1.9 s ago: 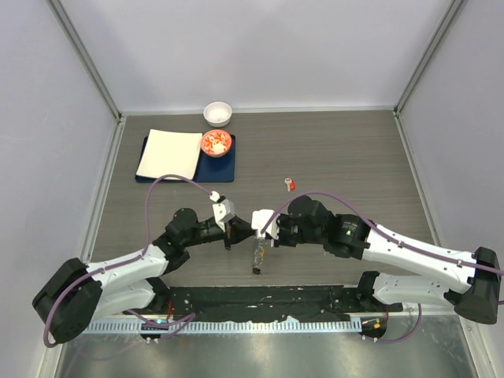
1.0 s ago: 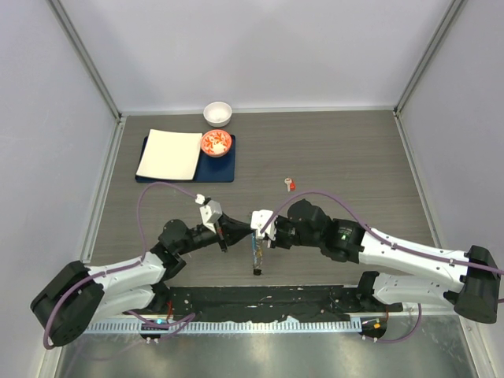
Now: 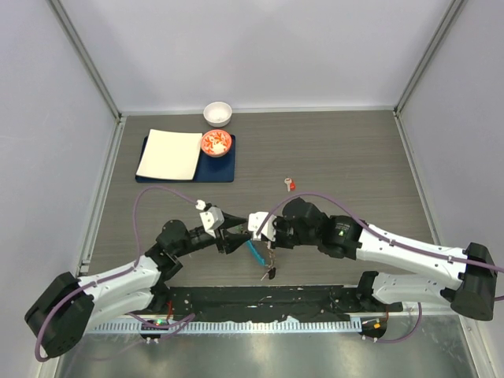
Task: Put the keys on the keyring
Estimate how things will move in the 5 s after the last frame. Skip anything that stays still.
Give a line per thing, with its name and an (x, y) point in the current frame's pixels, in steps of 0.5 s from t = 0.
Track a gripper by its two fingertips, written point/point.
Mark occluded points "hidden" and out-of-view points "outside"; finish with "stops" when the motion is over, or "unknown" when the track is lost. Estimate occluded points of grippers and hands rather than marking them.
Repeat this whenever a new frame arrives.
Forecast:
robot's left gripper: (246, 220)/(252, 234) (260, 224)/(262, 236) (261, 232)/(261, 240) (262, 236)/(262, 236) (254, 234)/(254, 234) (253, 231)/(253, 231) (251, 230)/(251, 231) (244, 221)/(250, 234) (254, 225)/(256, 234) (256, 233)/(257, 240) (258, 231)/(259, 239)

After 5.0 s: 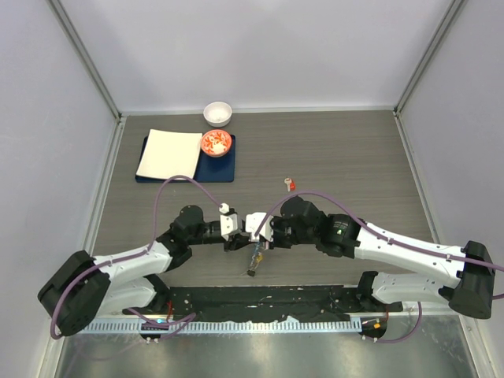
robot's left gripper: (258, 230)/(259, 239) (257, 227)/(258, 234) (258, 235)/(258, 238) (260, 230)/(261, 238) (260, 234)/(261, 234) (256, 229)/(256, 229) (255, 224)/(256, 227) (260, 235)/(260, 243) (263, 238)/(263, 244) (265, 240)/(265, 244) (265, 239)/(265, 239)

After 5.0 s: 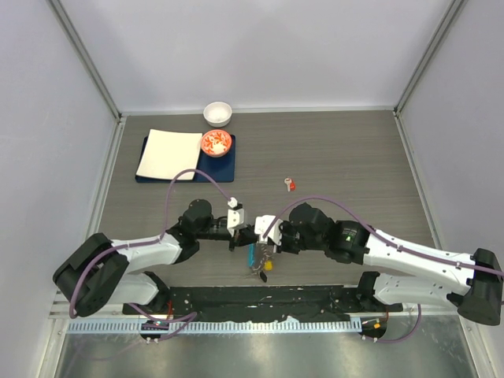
large keyring with blue handle and keys: (261, 252) (266, 249) (269, 252) (269, 253) (269, 253) (269, 253) (266, 252) (266, 250) (260, 246) (250, 241) (244, 234)
robot's left gripper: (264, 238)/(264, 238) (260, 231)/(260, 231) (259, 227)/(259, 230) (258, 235)/(259, 241) (262, 241)/(263, 246) (266, 237)/(267, 243) (266, 237)/(266, 237) (262, 232)/(262, 232) (259, 227)/(259, 227) (228, 197)/(244, 210) (172, 191)/(198, 185)
robot's right gripper: (271, 239)/(271, 239) (270, 238)/(270, 238) (268, 237)/(268, 237) (268, 237)/(268, 236) (268, 237)/(268, 236) (268, 237)/(268, 236) (269, 237)/(269, 236) (271, 237)/(271, 236) (263, 235)/(263, 235) (255, 225)/(255, 224) (233, 201)/(233, 200)

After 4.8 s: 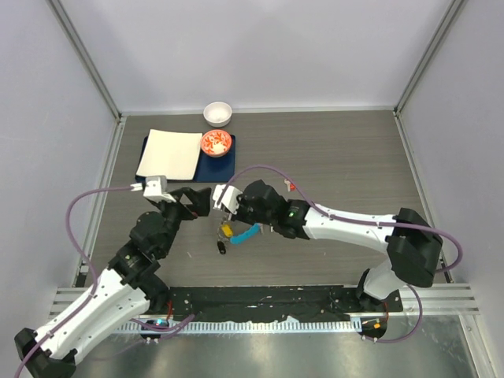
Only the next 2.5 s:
large keyring with blue handle and keys: (240, 228) (253, 246) (261, 246) (256, 218) (255, 211) (255, 211)
robot's left gripper: (183, 189)/(209, 187) (163, 199)/(190, 192) (170, 202)/(198, 199) (171, 196)/(201, 194) (150, 188)/(178, 179) (125, 198)/(152, 187)
robot's right gripper: (234, 207)/(234, 207) (254, 221)/(254, 221) (266, 221)/(266, 220) (244, 194)/(257, 187) (307, 143)/(334, 147) (387, 163)/(416, 181)

